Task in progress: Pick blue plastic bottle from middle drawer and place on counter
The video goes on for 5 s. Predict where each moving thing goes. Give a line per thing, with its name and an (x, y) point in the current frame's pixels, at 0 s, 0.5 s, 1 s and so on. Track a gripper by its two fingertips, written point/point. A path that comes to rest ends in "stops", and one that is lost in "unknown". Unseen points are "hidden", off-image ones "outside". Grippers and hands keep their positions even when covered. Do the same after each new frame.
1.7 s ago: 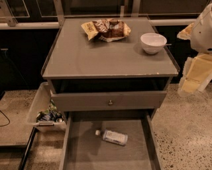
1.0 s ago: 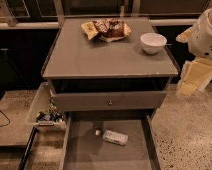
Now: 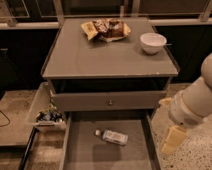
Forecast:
robot gripper with yellow fingers: (159, 102)/(164, 155) (154, 111)/(158, 163) (147, 121)/(151, 169) (139, 127)/(142, 169) (134, 129)/(136, 169) (131, 129)/(132, 168) (127, 126)/(128, 164) (122, 123)/(122, 160) (119, 122)/(118, 157) (116, 123)/(116, 156) (114, 123)/(113, 155)

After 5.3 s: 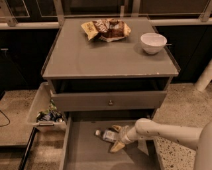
blue-labelled plastic bottle: (112, 137) (111, 138) (111, 138) (111, 137) (111, 138) (113, 132) (114, 129) (115, 128) (118, 119) (128, 101) (130, 94)
robot gripper with yellow fingers: (113, 126)/(111, 151) (111, 130)/(110, 146) (111, 131)/(110, 145) (111, 130)/(111, 144) (111, 129)/(113, 144) (112, 124)/(115, 139) (113, 121)/(117, 136) (114, 119)/(118, 135) (118, 110)/(123, 127) (130, 91)/(134, 110) (130, 84)/(134, 103)

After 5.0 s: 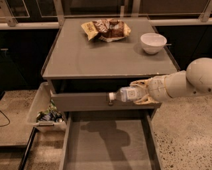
blue-labelled plastic bottle: (130, 94) (130, 89) (132, 76) (134, 56) (134, 48) (134, 45) (128, 40) (120, 39) (113, 43) (108, 45) (108, 46)
robot gripper with yellow fingers: (130, 84)/(134, 103) (131, 79)/(135, 98) (133, 66)/(138, 86) (135, 46)/(139, 67) (135, 37)/(139, 58) (134, 34)/(138, 55) (129, 29)/(131, 50) (122, 29)/(124, 49) (114, 33)/(117, 52) (110, 36)/(112, 55) (110, 37)/(112, 55)

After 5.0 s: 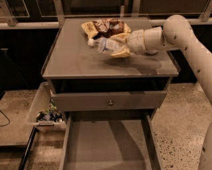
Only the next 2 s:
blue-labelled plastic bottle: (108, 46) (109, 47) (110, 49) (111, 52) (112, 54)
robot gripper with yellow fingers: (110, 37)/(112, 55) (111, 39)/(112, 56) (112, 40)/(113, 58) (112, 42)/(113, 60) (112, 43)/(113, 61)

